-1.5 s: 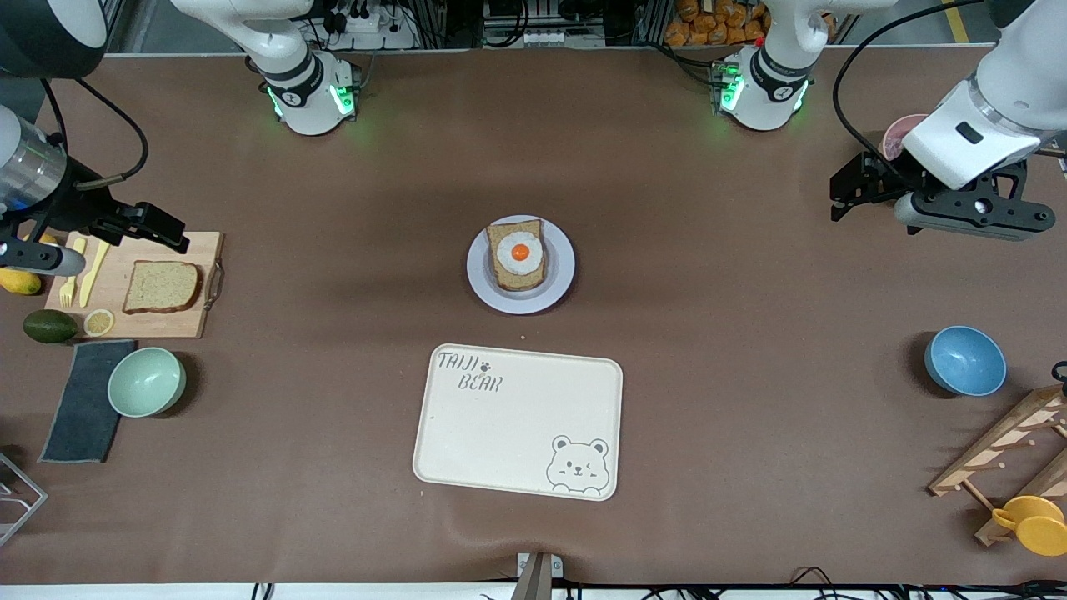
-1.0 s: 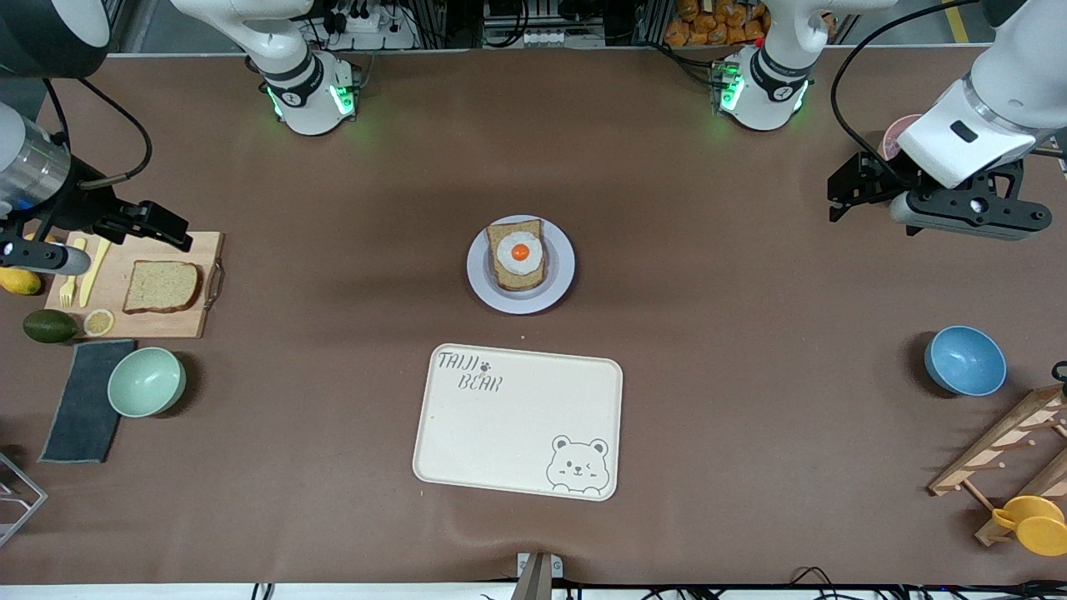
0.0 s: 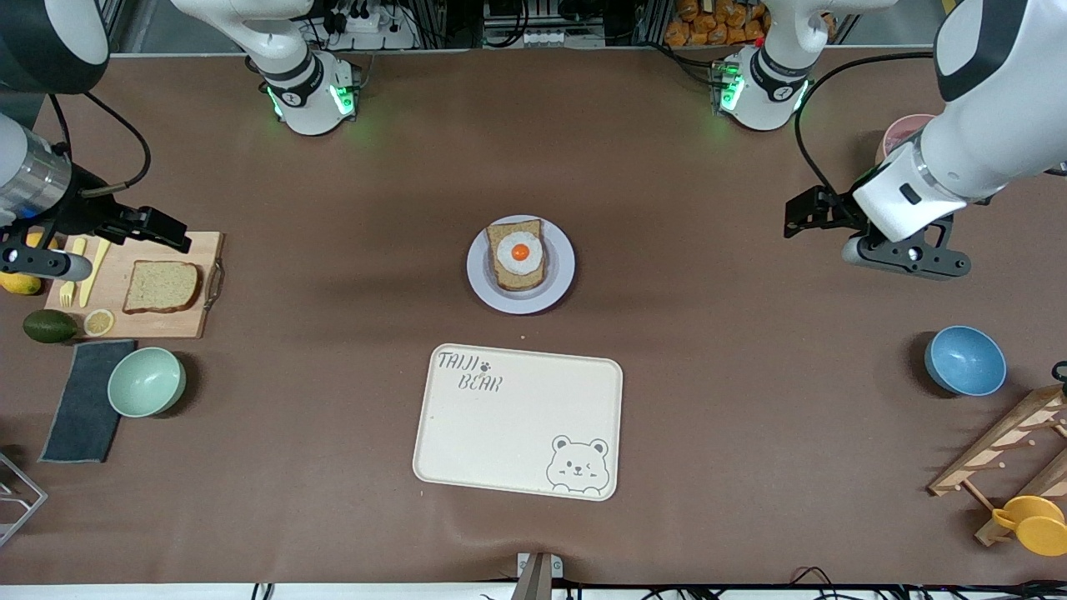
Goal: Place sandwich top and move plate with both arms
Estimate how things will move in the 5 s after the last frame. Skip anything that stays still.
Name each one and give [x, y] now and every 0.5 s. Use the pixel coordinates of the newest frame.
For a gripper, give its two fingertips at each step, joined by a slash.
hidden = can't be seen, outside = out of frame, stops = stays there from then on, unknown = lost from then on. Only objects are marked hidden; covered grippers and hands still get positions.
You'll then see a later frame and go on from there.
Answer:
robot's left gripper: [788, 232]/[847, 244] [776, 239]/[833, 250] [766, 240]/[820, 250] [745, 246]/[795, 256] [702, 254]/[747, 263] [645, 256]/[688, 267] [612, 253]/[648, 267] [579, 258]/[613, 271] [574, 255]/[603, 272] stops
robot's right gripper: [127, 239]/[186, 247] [111, 240]/[170, 247] [90, 239]/[148, 246] [66, 241]/[117, 248] [34, 249]/[83, 251] [56, 268]/[100, 266] [72, 282]/[110, 276] [107, 294]/[135, 286] [118, 292]/[141, 286] [132, 291]/[140, 289] [134, 294]/[139, 293]

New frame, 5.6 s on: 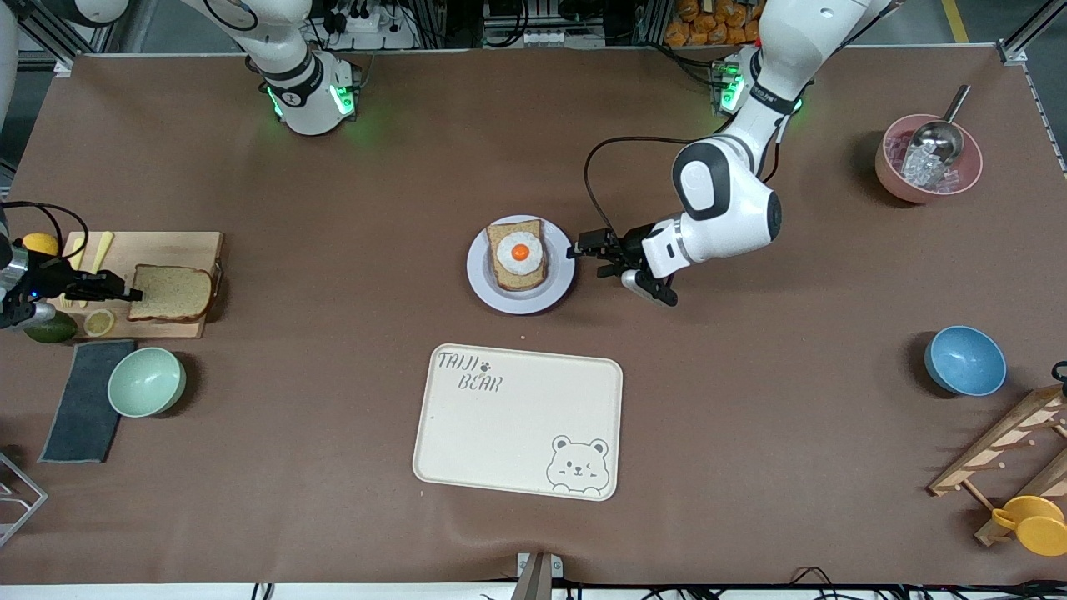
plain bread slice: [170, 293] [205, 292] [252, 298] [303, 297] [354, 295] [397, 295] [468, 286] [508, 269] [519, 259] stops
robot's left gripper: [569, 255]/[597, 272] [570, 256]/[598, 273] [582, 264]/[610, 278] [601, 273]/[629, 288] [614, 278]/[643, 294] [617, 279]/[646, 295] [610, 274]/[639, 289] [592, 264]/[622, 276] [591, 268]/[620, 277] [572, 262]/[602, 270] [565, 260]/[595, 264]
robot's right gripper: [138, 297]/[140, 296] [171, 296]/[173, 295] [218, 299]/[220, 299] [284, 297]/[287, 298] [318, 294]/[320, 295] [366, 295]/[368, 295] [438, 286]/[441, 287] [482, 268]/[485, 268] [488, 256]/[492, 256] [480, 256]/[502, 257] [442, 273]/[477, 278]

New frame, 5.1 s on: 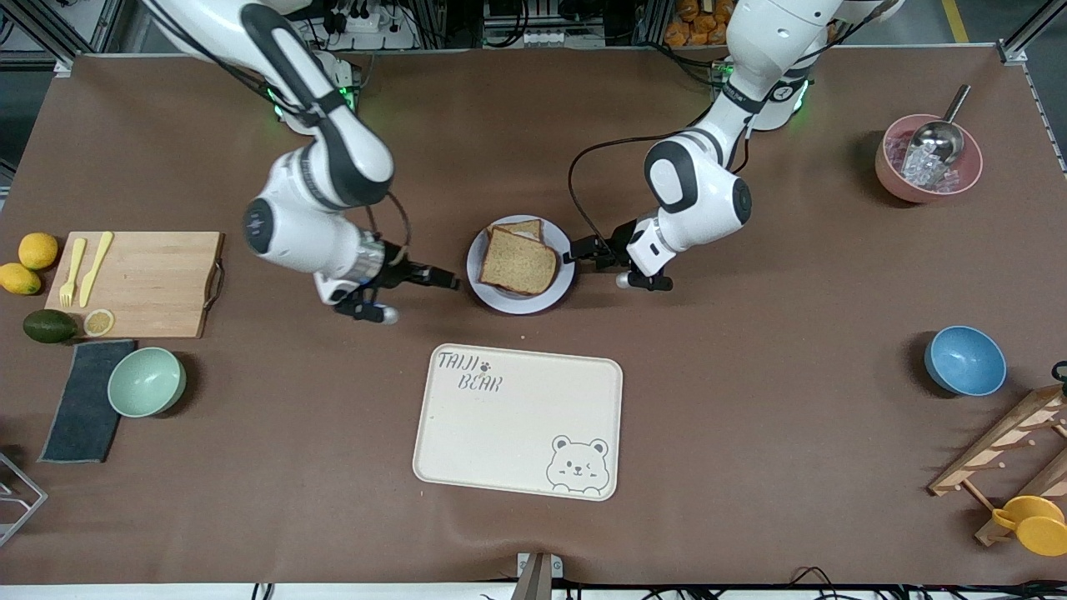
plain bread slice: [518, 262] [518, 262] [519, 262] [519, 261] [514, 268] [508, 278] [503, 289] [502, 311] [508, 357] [515, 391] [518, 407]
pale round plate: [520, 265] [520, 265] [520, 265] [520, 264] [518, 267] [513, 276] [508, 287] [505, 308] [510, 352] [516, 385] [519, 401]
bread slice with fried egg: [517, 255] [517, 255] [517, 255] [517, 255] [515, 258] [510, 265] [504, 273] [499, 293] [503, 335] [508, 368] [511, 384]
robot's left gripper: [566, 260]/[595, 265] [562, 259]/[590, 266] [555, 255]/[580, 261] [558, 263]/[563, 265] [555, 265]/[557, 266] [551, 272]/[553, 273] [547, 279]/[548, 280] [541, 296]/[542, 297] [552, 340]/[553, 340] [553, 373]/[554, 373] [557, 384]/[558, 384]
robot's right gripper: [422, 278]/[457, 284] [276, 282]/[315, 292] [176, 267]/[222, 277] [100, 238]/[155, 247] [53, 206]/[117, 216] stops

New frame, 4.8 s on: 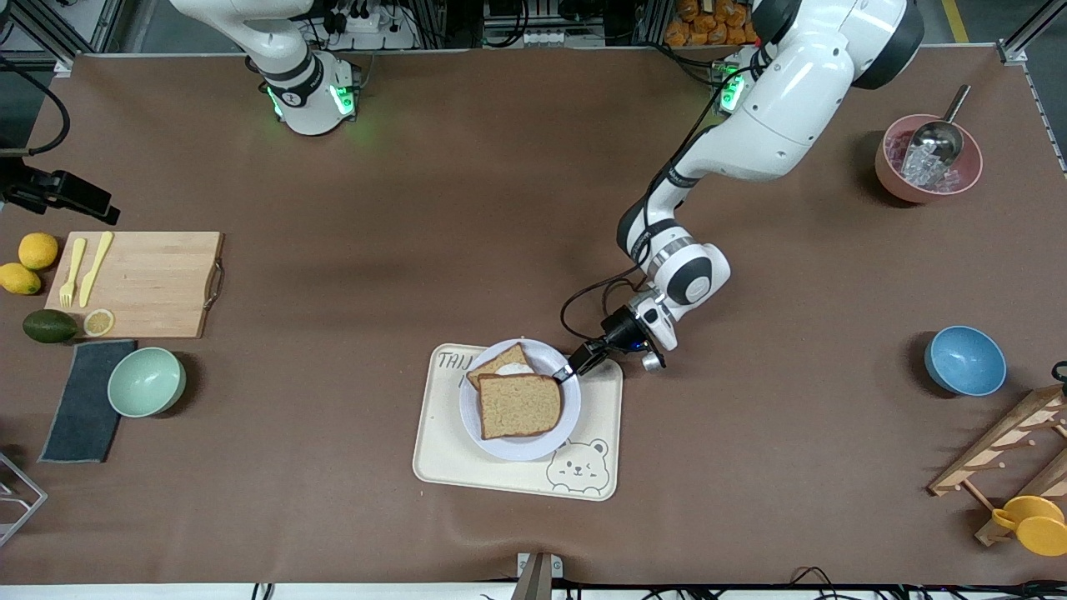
robot's left gripper: [557, 381]/[558, 381] [556, 386]/[556, 386] [558, 388]/[565, 392] [568, 392]/[580, 398] [585, 399]/[602, 403] [614, 402]/[640, 407] [669, 403]/[701, 413] [699, 392]/[735, 410] [764, 368]/[804, 391] [818, 323]/[869, 338] [837, 263]/[897, 263]

